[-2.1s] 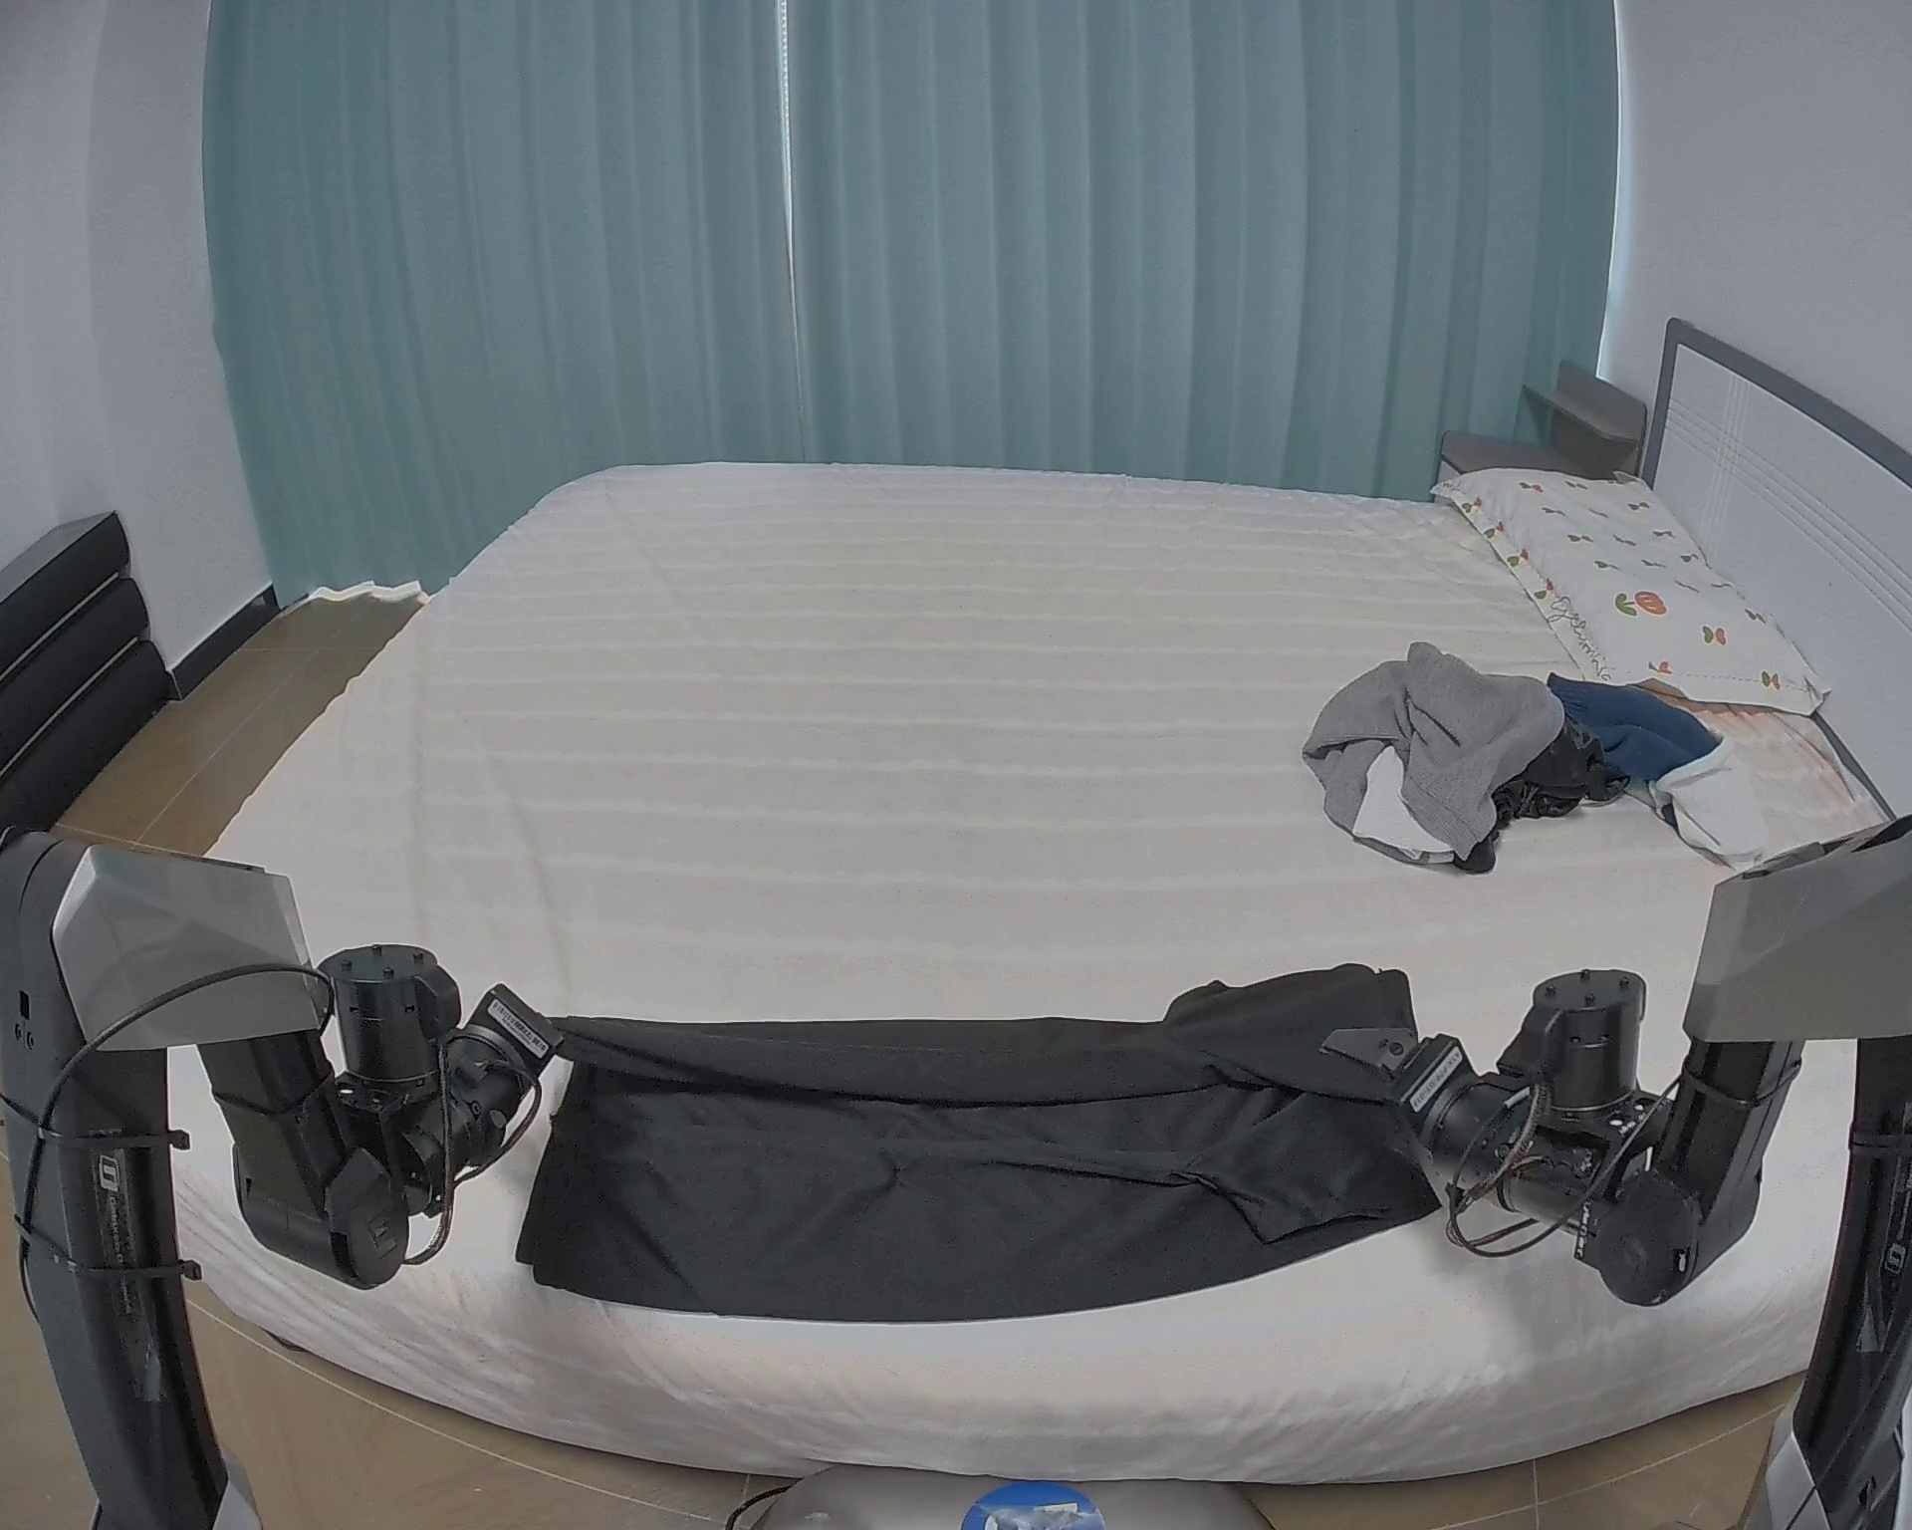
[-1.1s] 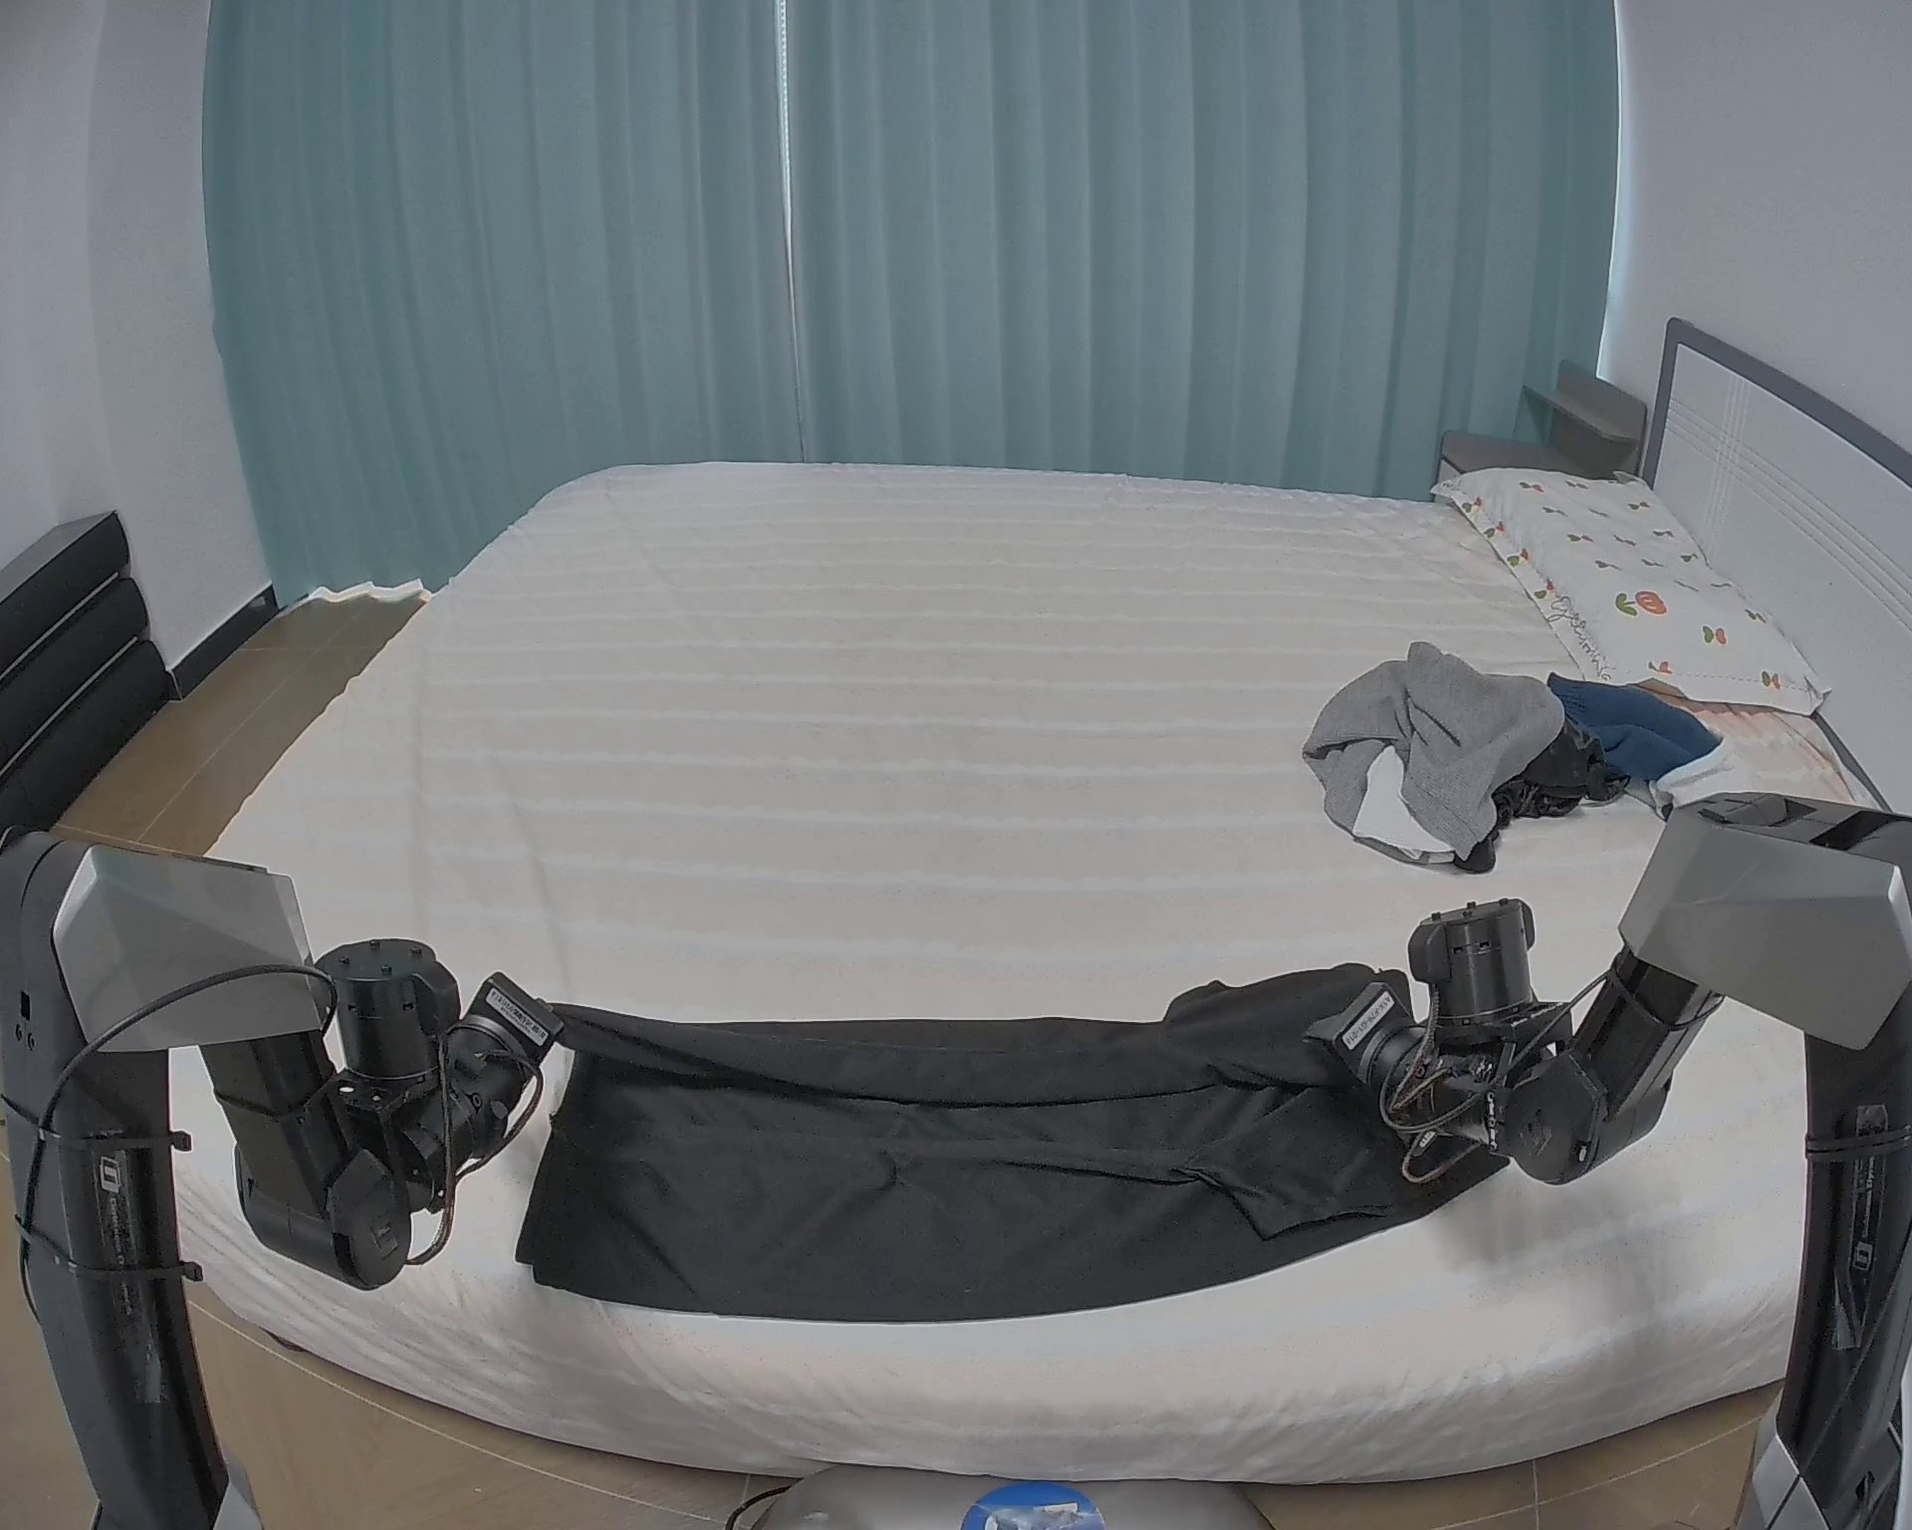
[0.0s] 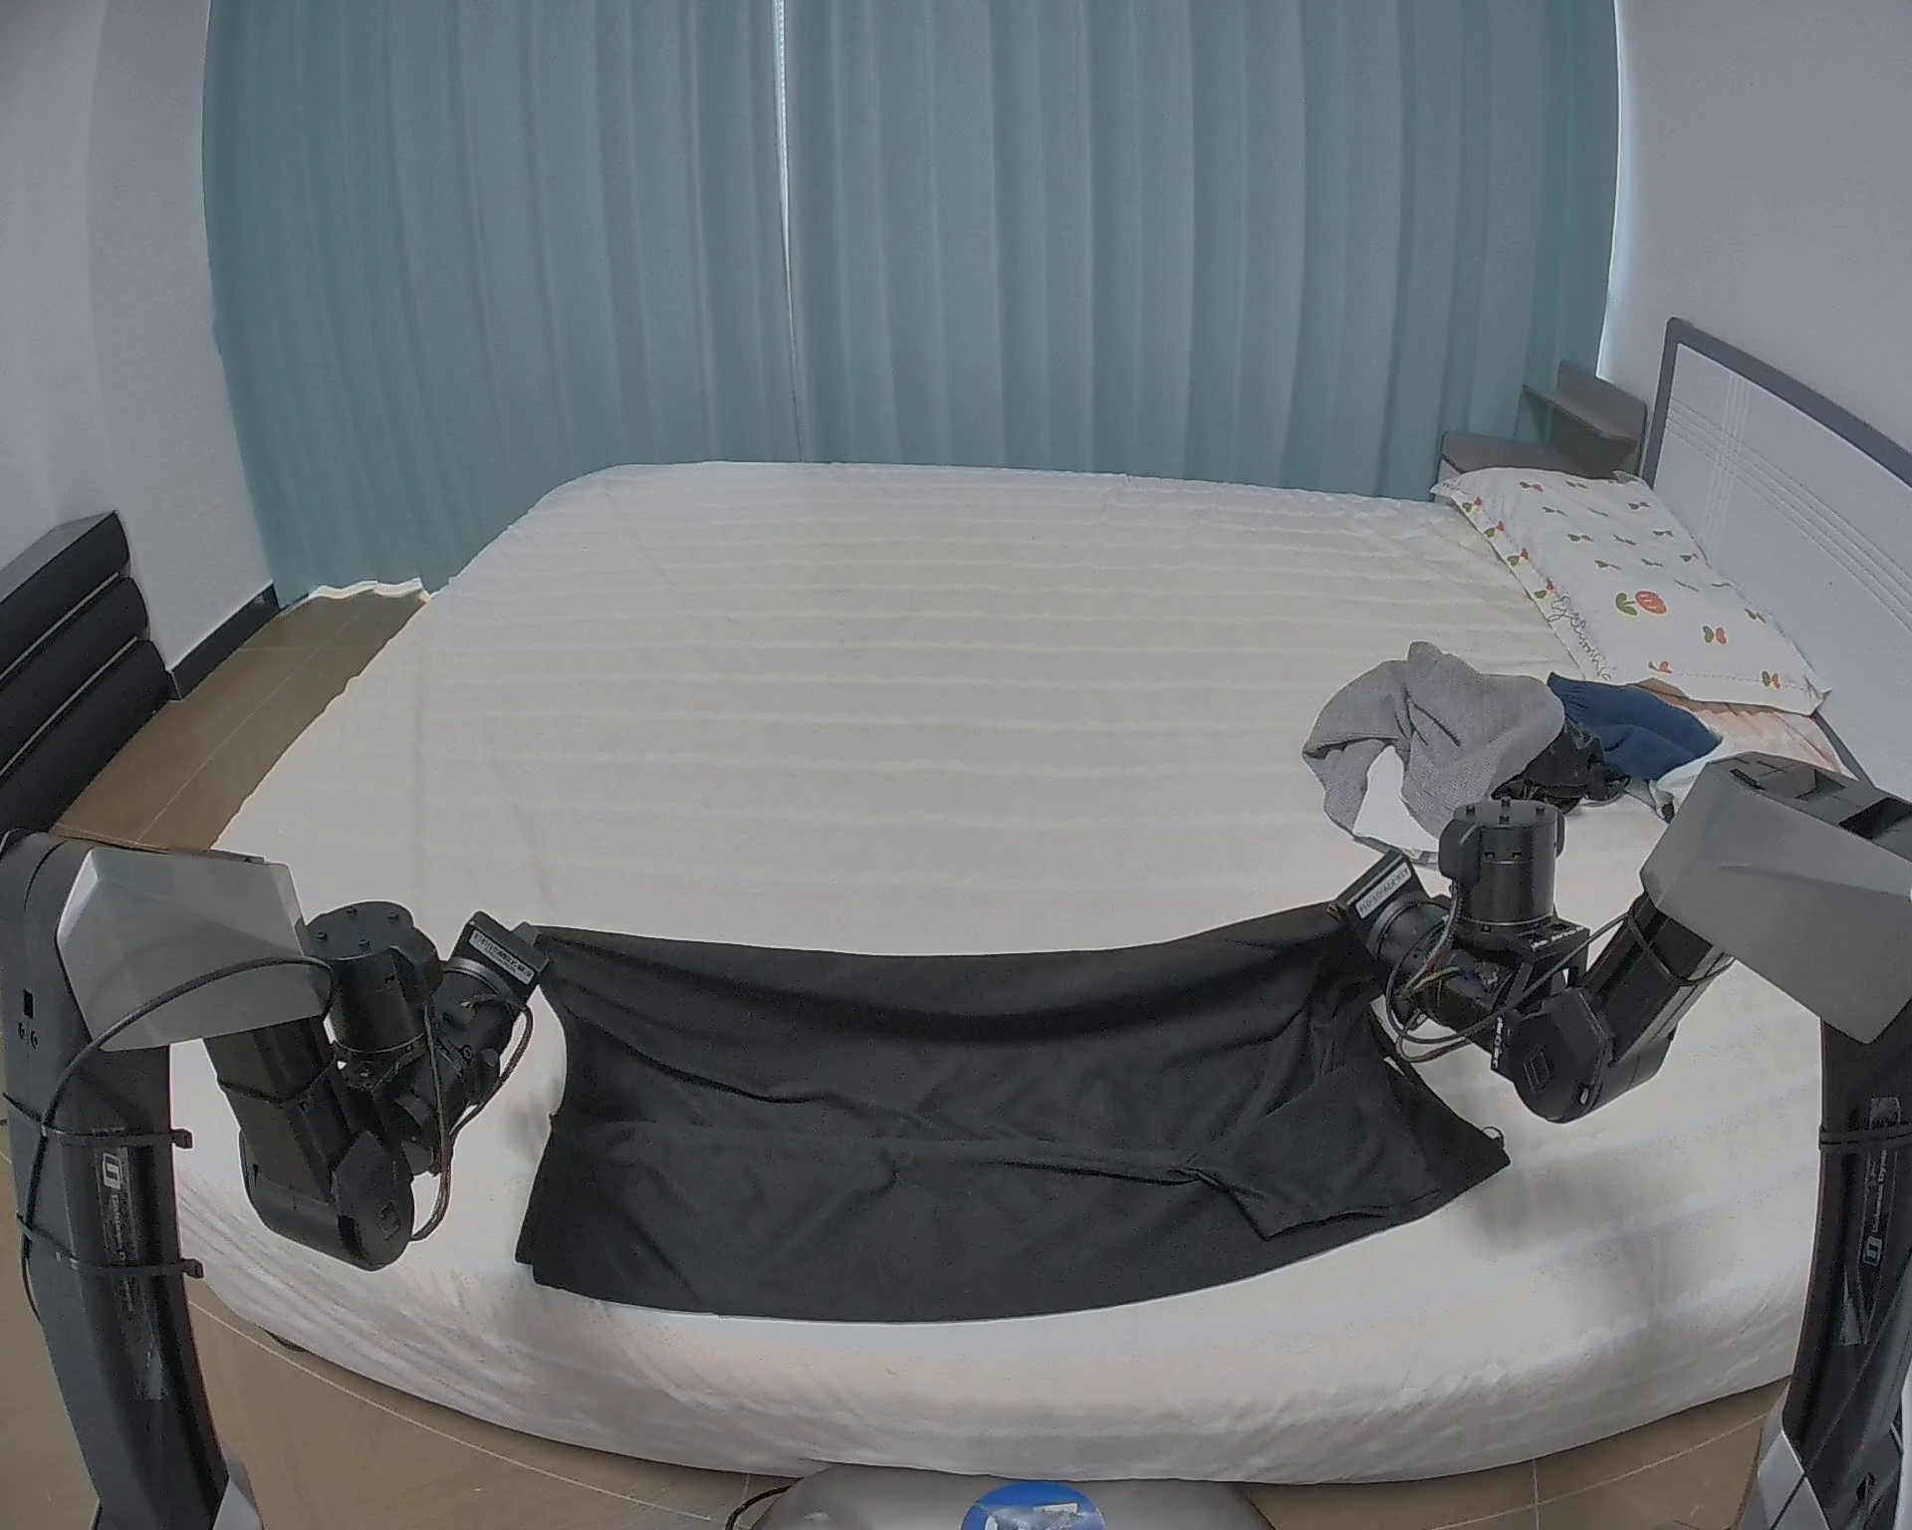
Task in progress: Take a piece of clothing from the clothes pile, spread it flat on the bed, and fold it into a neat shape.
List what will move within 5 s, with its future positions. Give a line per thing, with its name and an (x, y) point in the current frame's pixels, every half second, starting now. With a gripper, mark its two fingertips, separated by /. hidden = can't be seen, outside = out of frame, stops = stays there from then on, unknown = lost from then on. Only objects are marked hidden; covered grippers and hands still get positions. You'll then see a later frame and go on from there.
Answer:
black trousers: (989, 1115) (1001, 1153) stops
robot's left gripper: (524, 939)/(527, 933) (521, 1041)/(525, 1037) (521, 1090)/(526, 1086) (480, 1124)/(554, 1043) (527, 1041)/(588, 958) (550, 1051)/(585, 1007) (542, 1041)/(545, 1036) (531, 1000)/(534, 995) (557, 1013)/(593, 979) (550, 1069)/(636, 1025) (558, 1102)/(650, 1075)
robot's right gripper: (1343, 893)/(1347, 899) (1360, 1028)/(1364, 1033) (1350, 1090)/(1355, 1094) (1344, 1013)/(1413, 1095) (1389, 982)/(1433, 1079) stops

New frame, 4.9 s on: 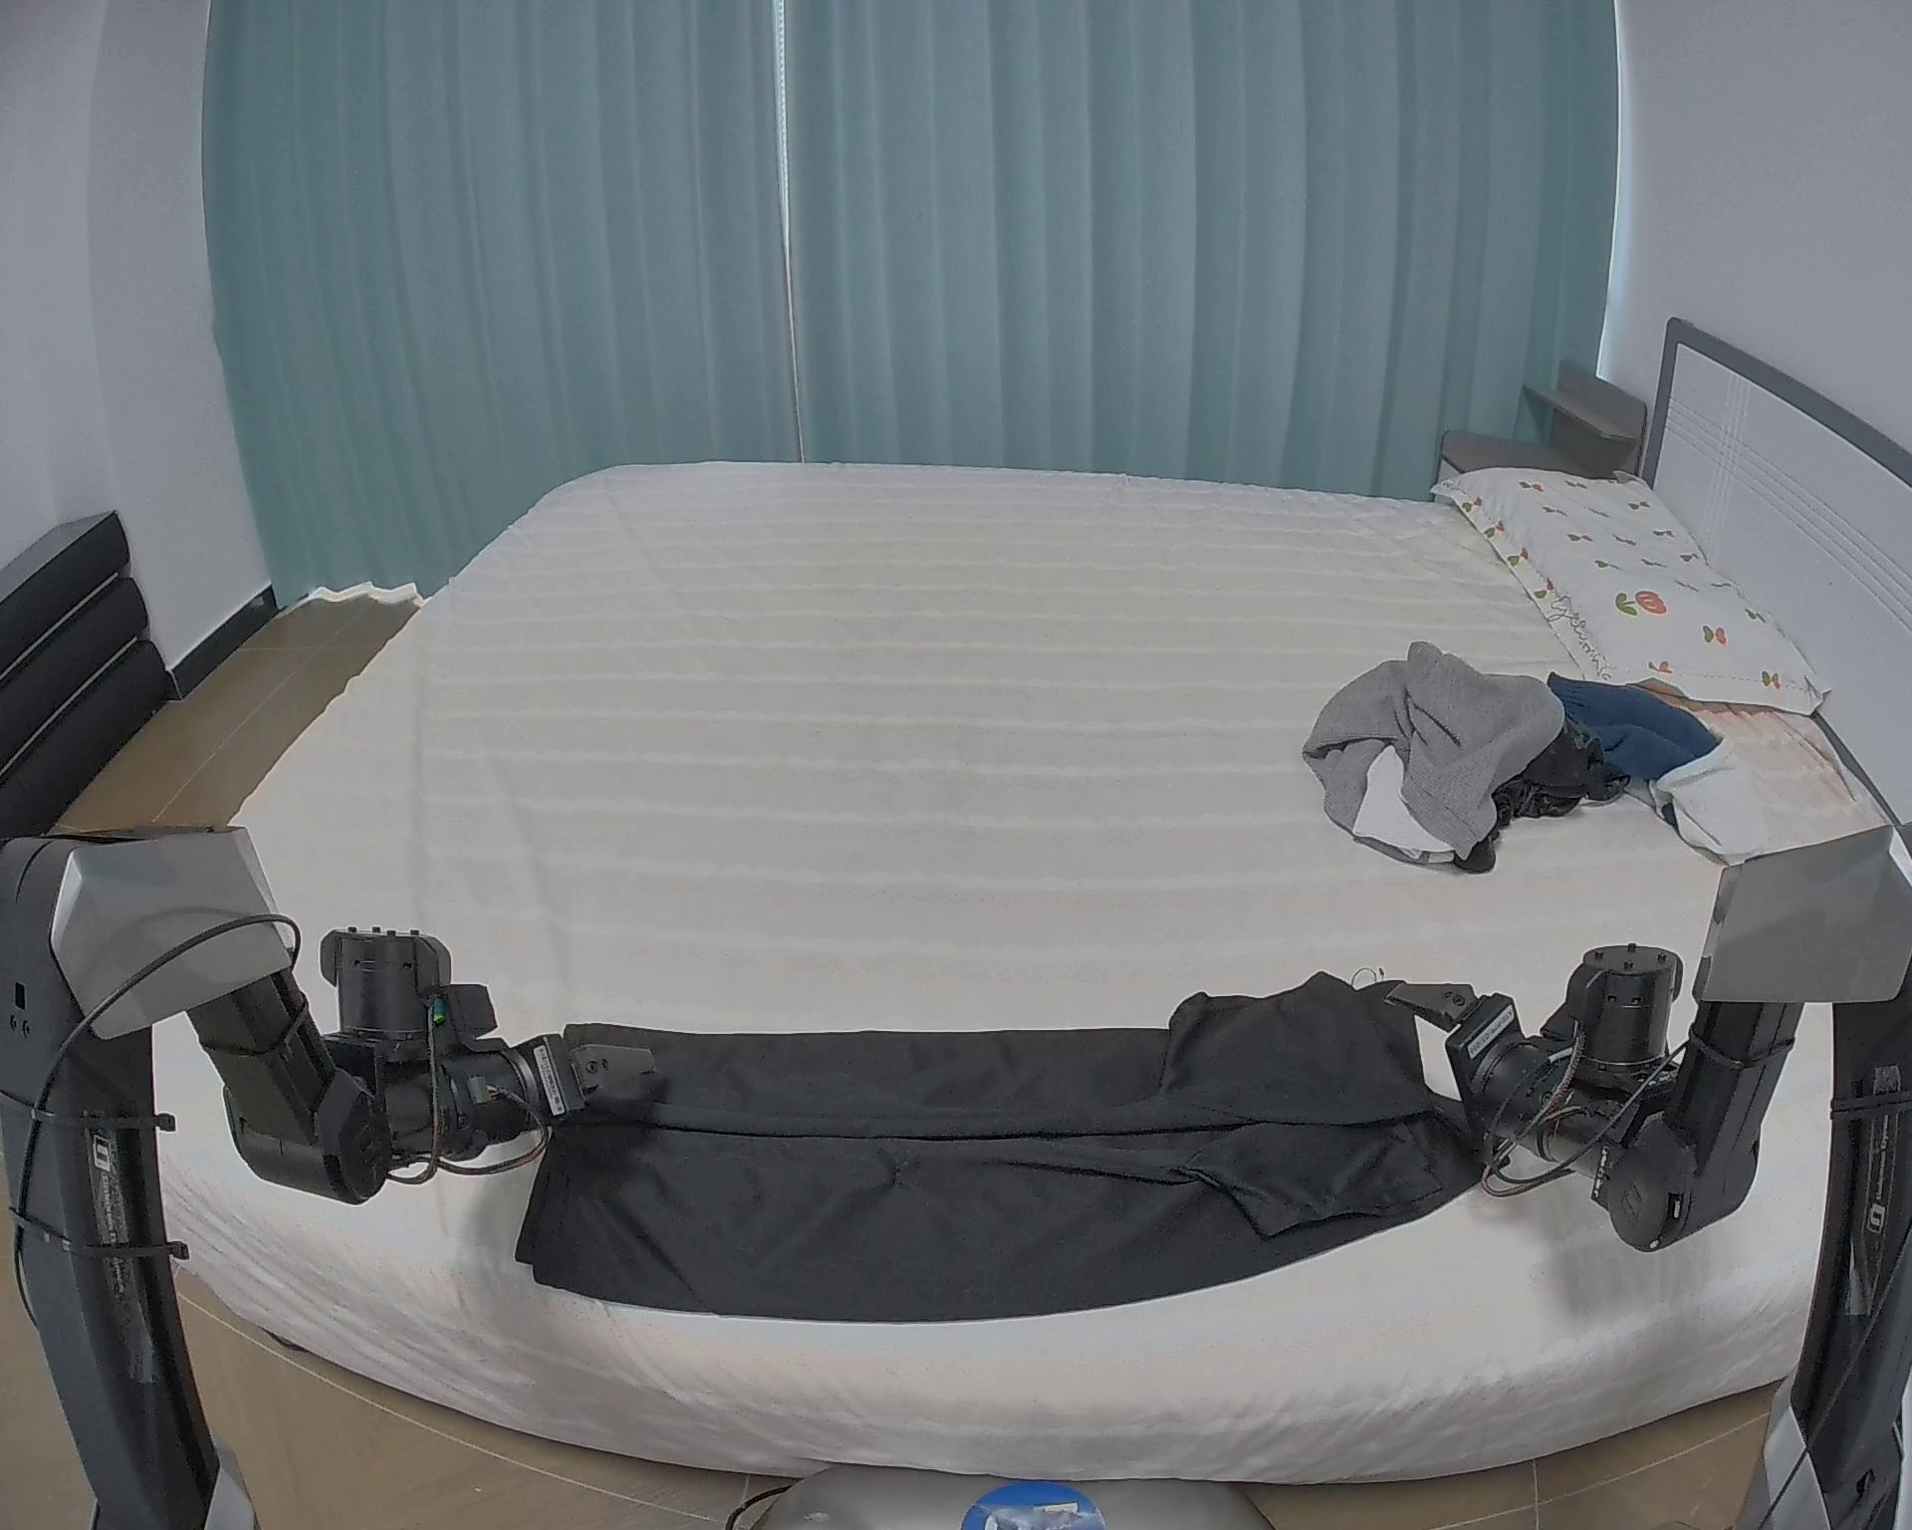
black trousers: (1001, 1159) (1000, 1159) (996, 1159) (975, 1153) (942, 1144) (872, 1138) (878, 1127) (884, 1103) (875, 1100) (833, 1105) (794, 1114)
robot's left gripper: (557, 1095)/(648, 1062) (574, 1113)/(661, 1094) (599, 1104)/(606, 1103) (558, 1078)/(565, 1076) (518, 1040)/(524, 1036) (426, 984)/(430, 979) (458, 997)/(462, 992) (498, 993)/(502, 988) (594, 971)/(601, 966) (736, 955)/(745, 950) (908, 955)/(918, 950)

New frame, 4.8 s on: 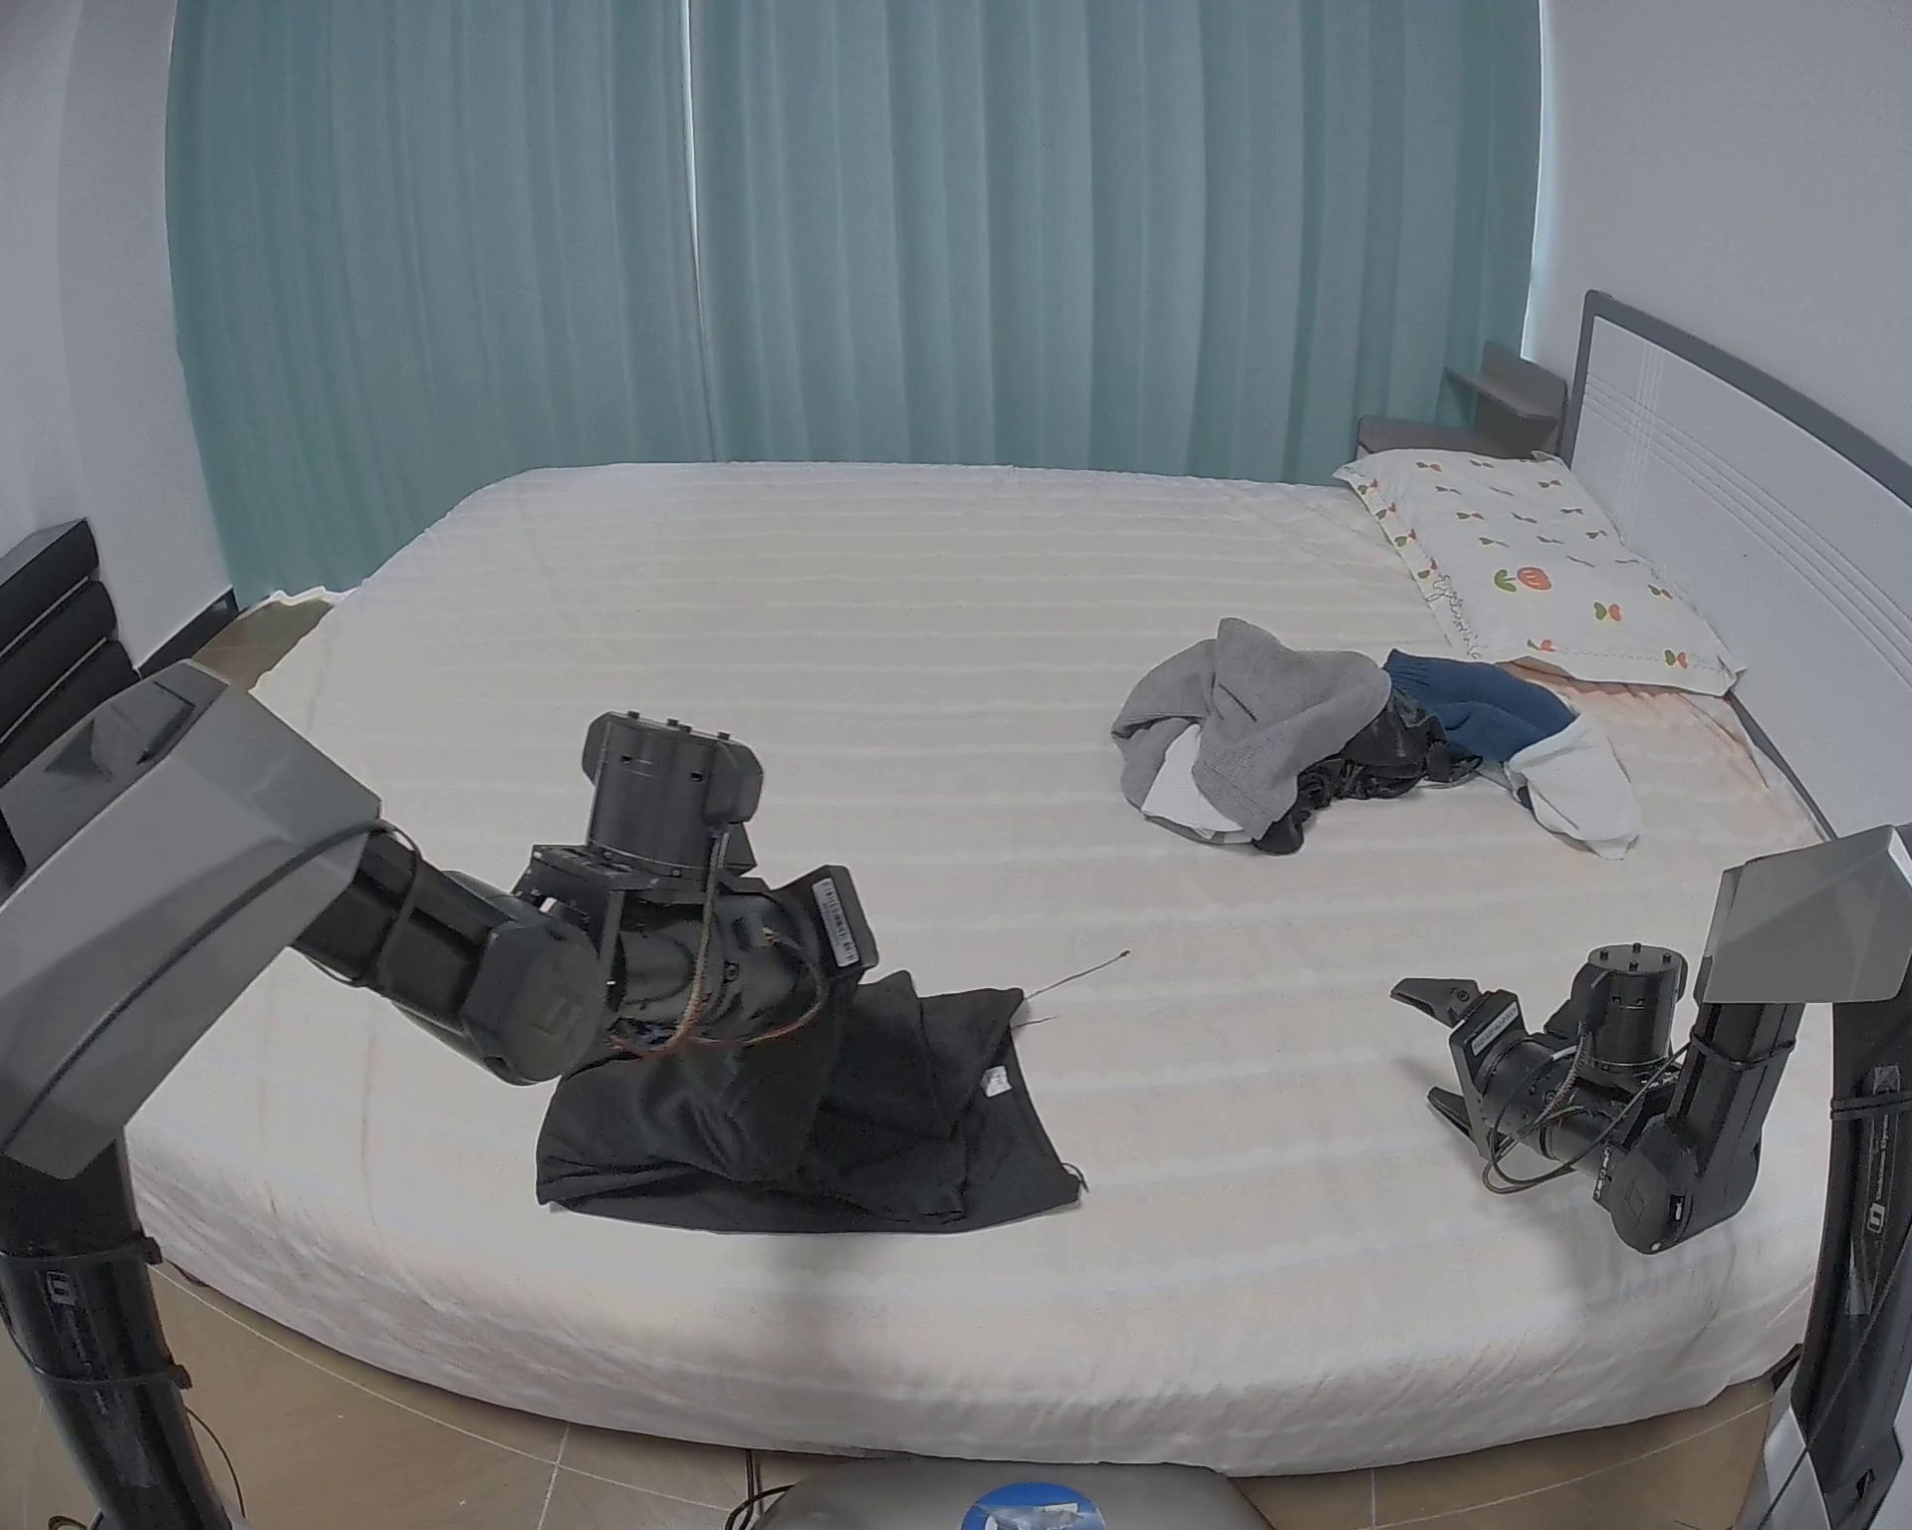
black trousers: (801, 1112) (784, 1118) (771, 1116) (774, 1082) (780, 1073) (878, 1076) (1016, 1079) (1043, 1086) (1070, 1094) stops
robot's left gripper: (853, 949)/(863, 944) (905, 1003)/(962, 973) (810, 1044)/(928, 962) (645, 1028)/(710, 911) (596, 1069)/(632, 943) (594, 1092)/(630, 967) stops
robot's right gripper: (1406, 978)/(1438, 1080) (1405, 980)/(1437, 1081) (1405, 981)/(1437, 1082) (1405, 982)/(1437, 1083) (1405, 985)/(1437, 1086) (1402, 986)/(1435, 1086) (1404, 981)/(1445, 1077) (1273, 1065)/(1372, 1124) (1173, 1070)/(1299, 1101) (1240, 1103)/(1368, 1121) (1334, 1112)/(1451, 1136)

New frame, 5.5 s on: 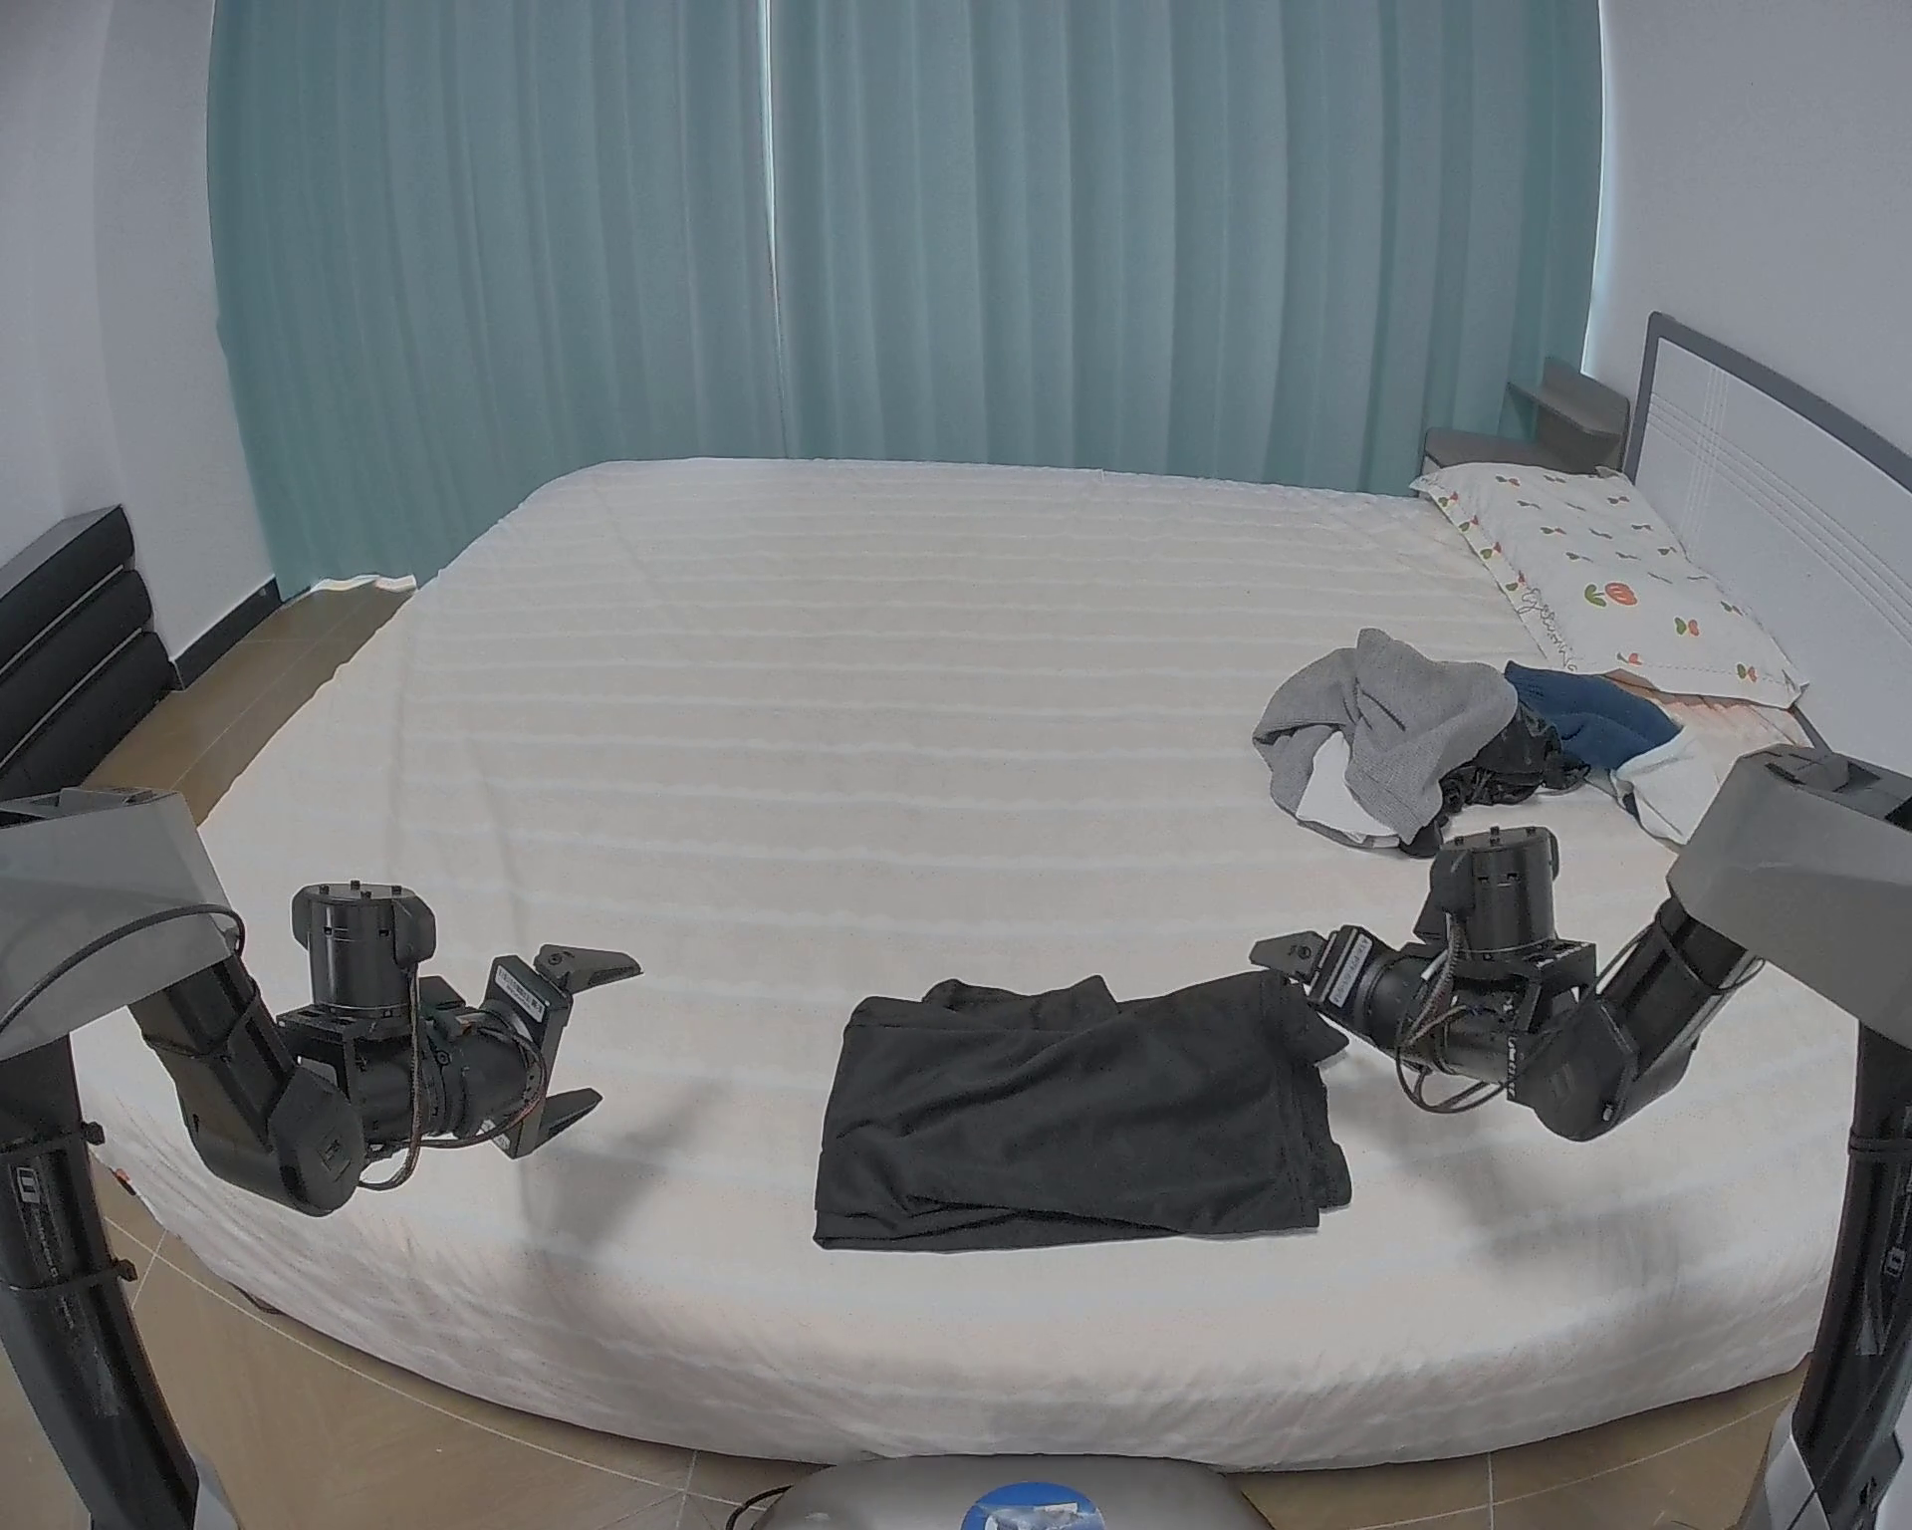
black trousers: (1075, 1115) (1064, 1134) (1052, 1153) stops
robot's left gripper: (595, 1094)/(632, 970) (594, 1097)/(632, 974) (594, 1093)/(632, 970) (594, 1093)/(632, 970) (596, 1096)/(634, 974) (602, 1081)/(645, 963) (718, 1026)/(798, 943) (798, 1054)/(892, 986) (812, 1058)/(872, 1017) (812, 1015)/(819, 1011) (796, 1022)/(803, 1017)
robot's right gripper: (1264, 939)/(1359, 1001) (1217, 948)/(1297, 1025) (1202, 970)/(1275, 1035) (1280, 987)/(1285, 991) (1267, 972)/(1301, 1008) (1262, 961)/(1330, 1038) (1249, 997)/(1323, 1073) (1250, 1074)/(1329, 1144) (1249, 1109)/(1334, 1173) (1246, 1120)/(1331, 1180) (1231, 1132)/(1320, 1180)

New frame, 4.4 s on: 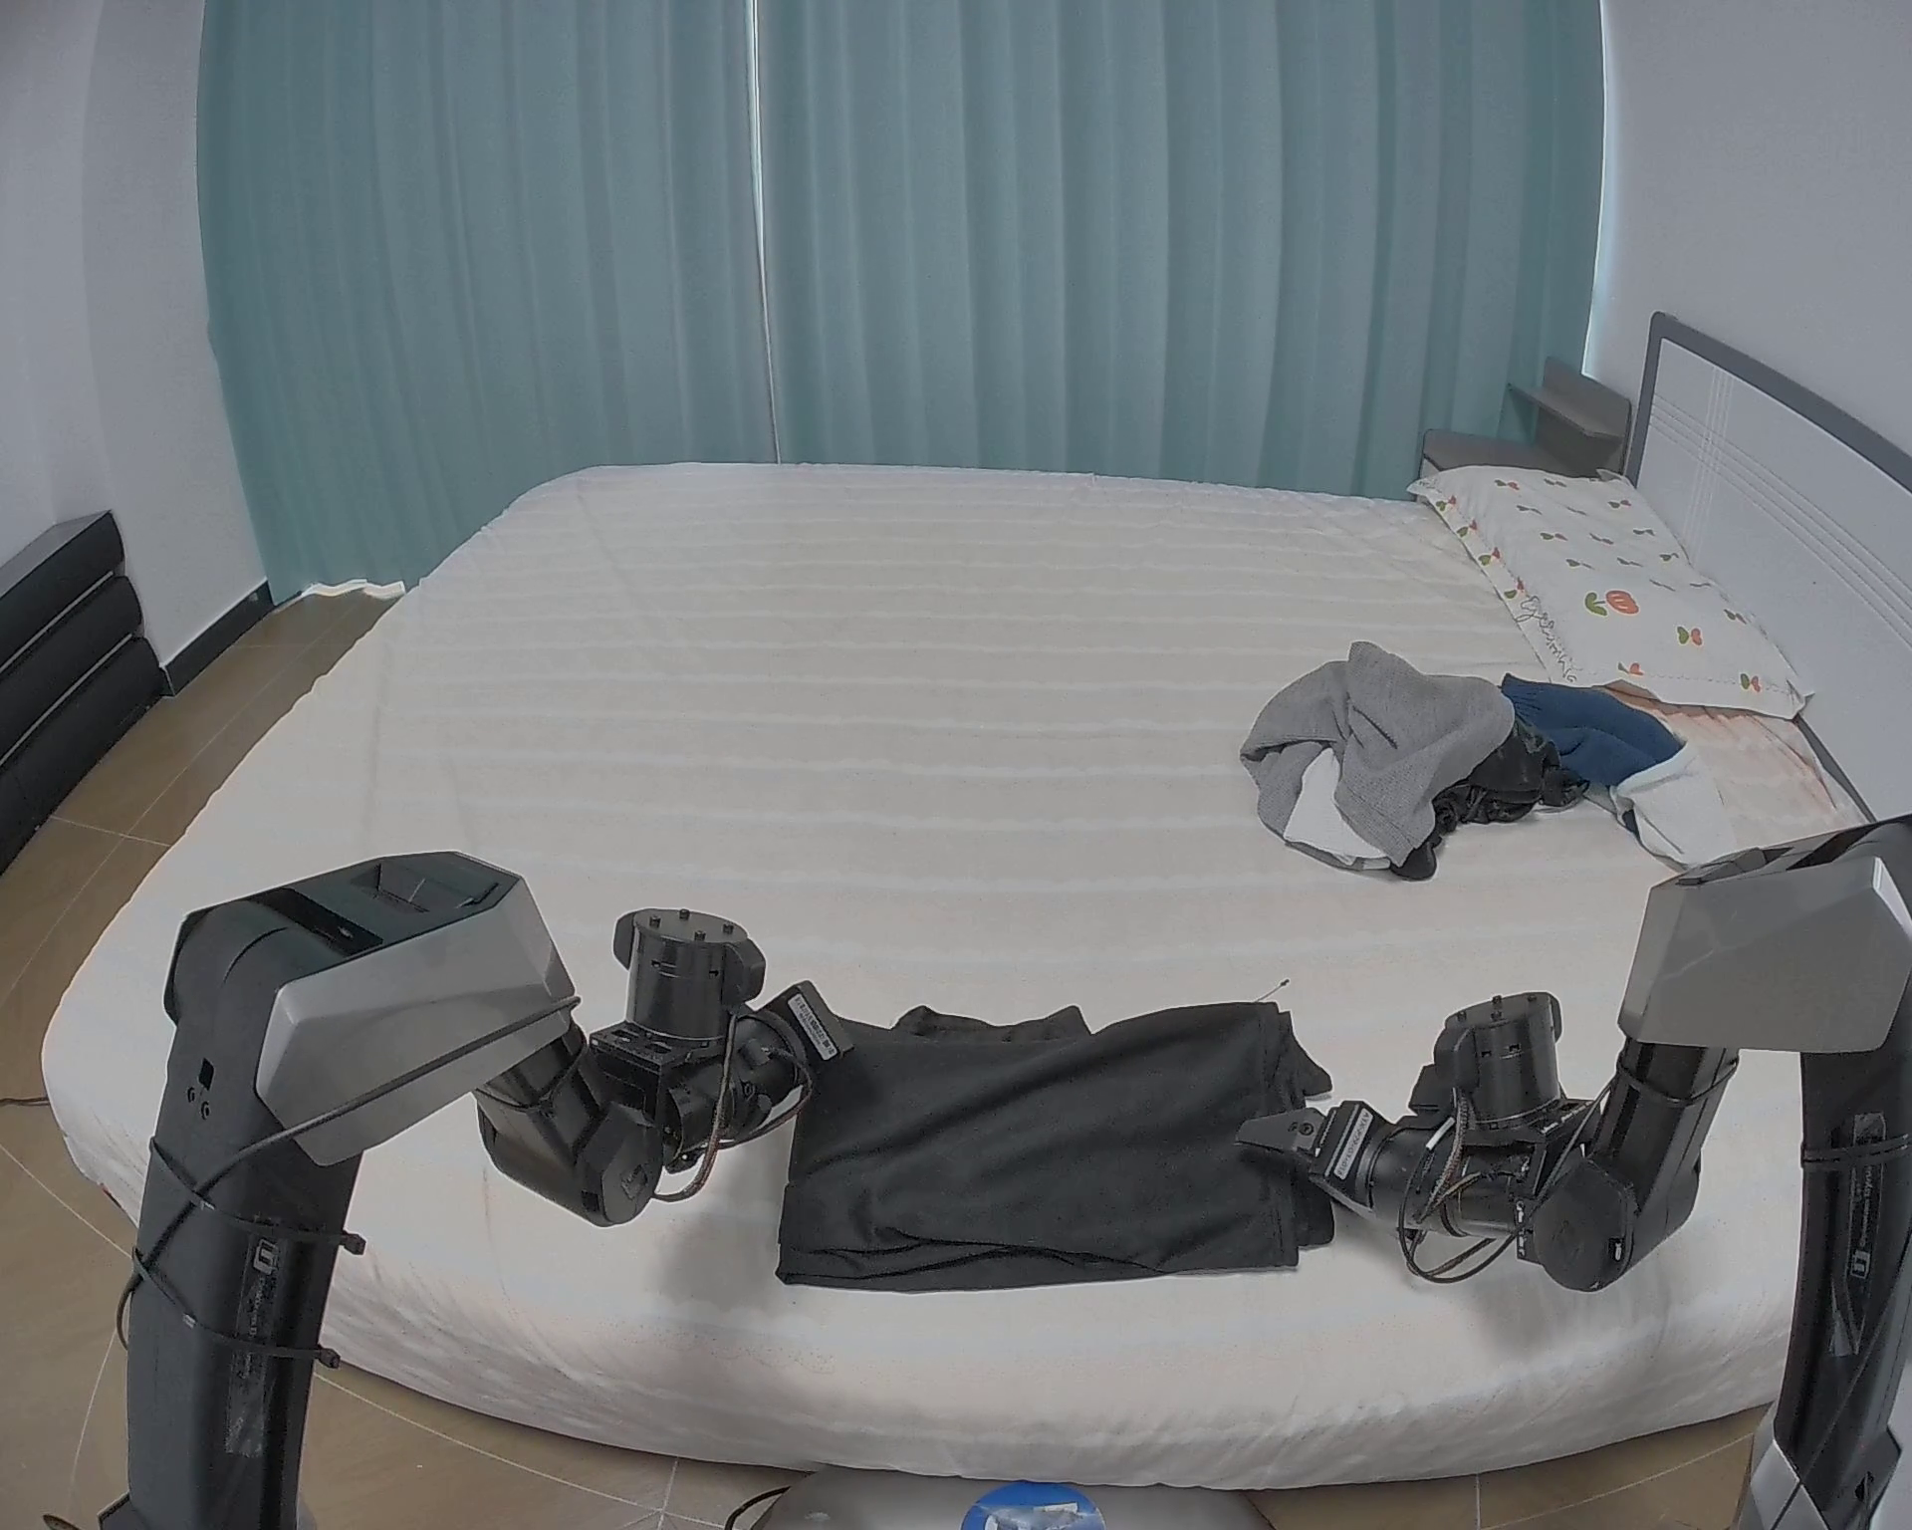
robot's left gripper: (819, 1029)/(825, 1024) (796, 1022)/(803, 1017) (796, 1024)/(802, 1019) (796, 1029)/(803, 1024) (756, 1058)/(848, 989) (754, 1041)/(832, 955) (756, 1040)/(834, 952) (756, 1038)/(833, 951) (756, 1041)/(838, 958) (757, 1039)/(840, 957) (779, 1043)/(870, 969)
robot's right gripper: (1248, 1120)/(1332, 1180) (1236, 1134)/(1325, 1185) (1274, 1195)/(1298, 1201) (1299, 1213)/(1305, 1214) (1265, 1081)/(1360, 1117) (1229, 945)/(1306, 1007) (1212, 943)/(1283, 1010) (1249, 1010)/(1252, 1013) (1275, 986)/(1279, 989) (1290, 975)/(1294, 979) (1290, 976)/(1294, 980)

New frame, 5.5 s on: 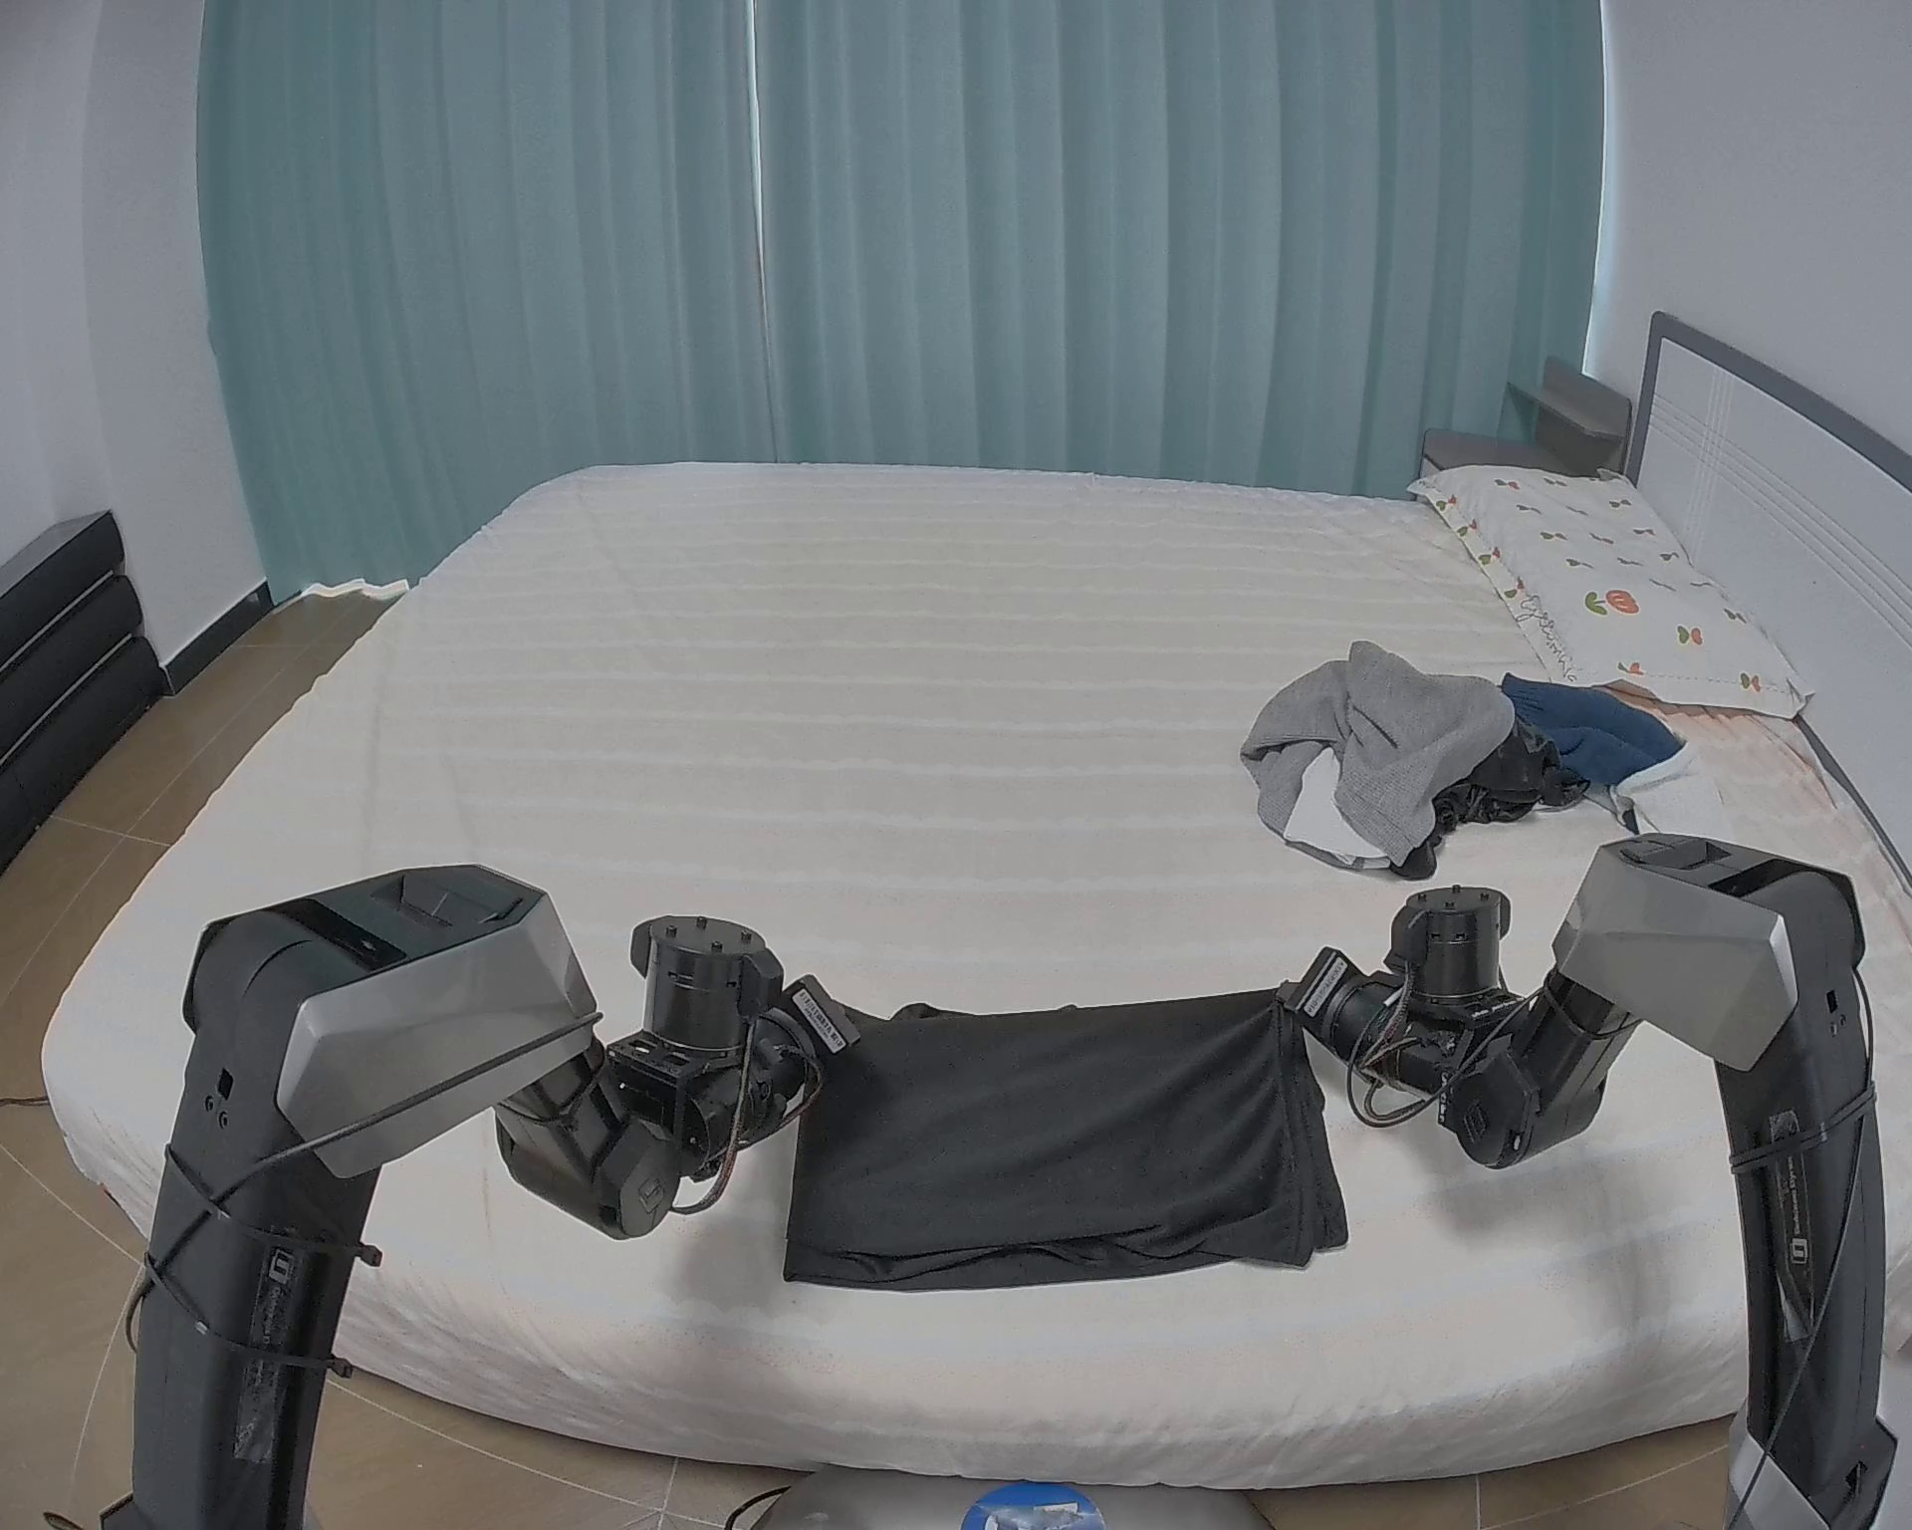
robot's left gripper: (816, 1024)/(834, 1011) (812, 1015)/(818, 1011) (809, 1019)/(815, 1015) (807, 1020)/(813, 1016) (764, 1052)/(856, 978) (753, 1039)/(832, 953) stops
robot's right gripper: (1290, 978)/(1294, 981) (1289, 965)/(1293, 968) (1284, 956)/(1288, 960) (1279, 959)/(1283, 962) (1262, 936)/(1332, 1005) (1265, 1050)/(1340, 1106) (1230, 1148)/(1316, 1182) (1251, 1185)/(1304, 1195) (1303, 1201)/(1309, 1201) (1324, 1217)/(1328, 1216) (1333, 1227)/(1337, 1226)

